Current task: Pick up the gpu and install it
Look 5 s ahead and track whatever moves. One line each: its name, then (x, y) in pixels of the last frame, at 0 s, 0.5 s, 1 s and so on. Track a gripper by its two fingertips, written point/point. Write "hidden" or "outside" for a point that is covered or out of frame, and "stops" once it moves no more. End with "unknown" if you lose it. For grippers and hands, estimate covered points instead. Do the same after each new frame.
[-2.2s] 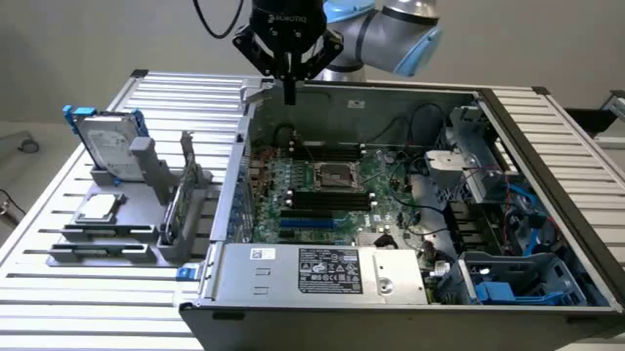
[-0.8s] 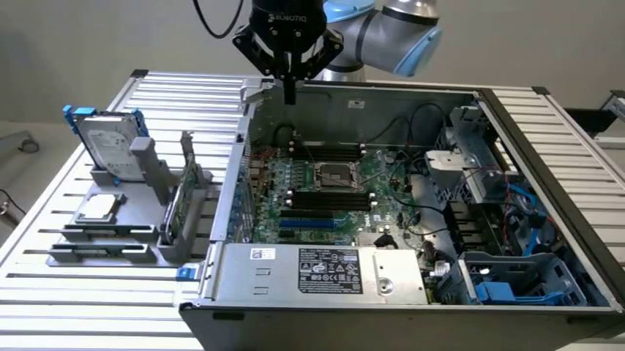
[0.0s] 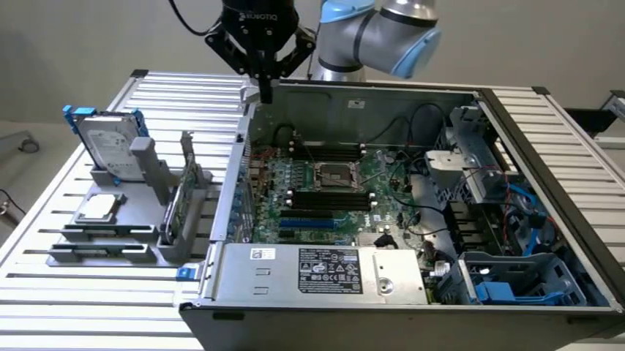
gripper: (265, 99)/(265, 99) (248, 98)/(248, 98) (231, 98)/(231, 98) (214, 98)/(214, 98) (197, 99)/(197, 99) (183, 103)/(182, 103) (177, 110)/(177, 110) (172, 117)/(172, 117) (167, 121)/(166, 121) (161, 123)/(161, 123) (161, 123)/(161, 123)

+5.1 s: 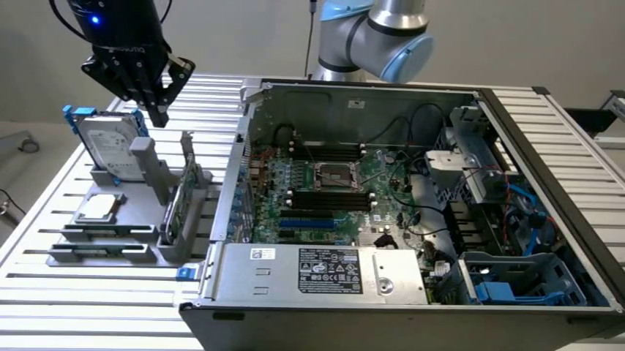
gripper: (161, 123)/(161, 123) (161, 123)/(161, 123) (164, 124)/(158, 123) (169, 125)/(154, 124) (170, 131)/(155, 131) (170, 140)/(155, 139) (171, 148)/(156, 147) (171, 154)/(157, 153) (173, 160)/(158, 159) (177, 164)/(157, 164) (179, 169)/(159, 169)

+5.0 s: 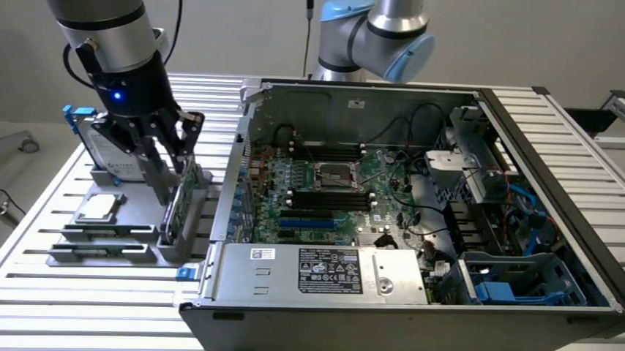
gripper: (179, 169)/(159, 169) (182, 173)/(162, 173) (183, 177)/(164, 177) (185, 181)/(165, 181) (185, 185)/(166, 185) (186, 188)/(168, 189) (187, 192)/(169, 192) stops

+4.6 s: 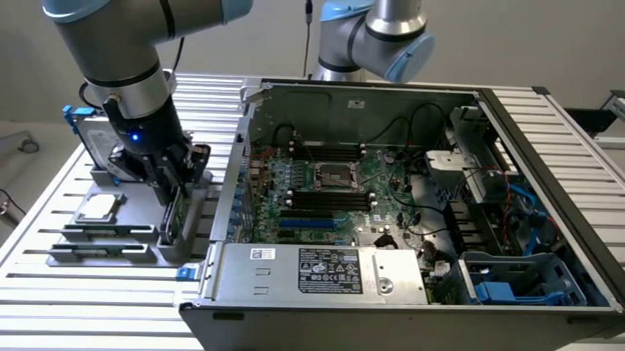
graphics card: (181, 201) (180, 202) (180, 203) (180, 203) (180, 203) (176, 198) (172, 189) (168, 179) (172, 170) (176, 160) (181, 150)
gripper: (187, 193)/(169, 193) (184, 193)/(172, 194) (183, 193)/(173, 194) (183, 193)/(173, 194) (183, 193)/(173, 193) (180, 186)/(170, 186) (177, 176)/(165, 176) (173, 166)/(161, 166) (169, 154)/(157, 154) (173, 142)/(160, 142) (185, 130)/(172, 130)

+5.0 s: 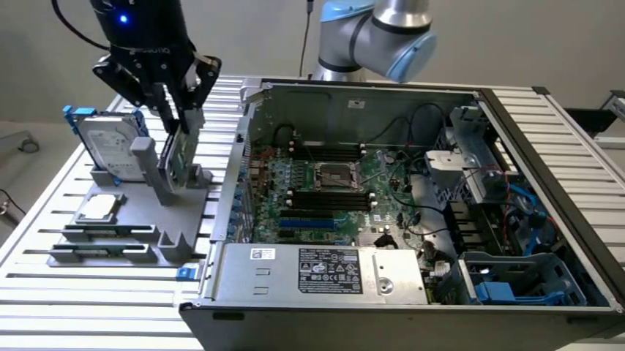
graphics card: (181, 150) (193, 137) (205, 124) (220, 119) (236, 117) (257, 119) (277, 122) (296, 127) (315, 133) (334, 140) (338, 141)
gripper: (185, 130)/(172, 130) (198, 116)/(184, 116) (212, 102)/(198, 101) (227, 92)/(212, 91) (245, 93)/(230, 92) (264, 96)/(250, 95) (283, 100)/(269, 100) (302, 106)/(288, 106) (320, 112)/(307, 111) (337, 117)/(325, 117) (343, 119)/(330, 119)

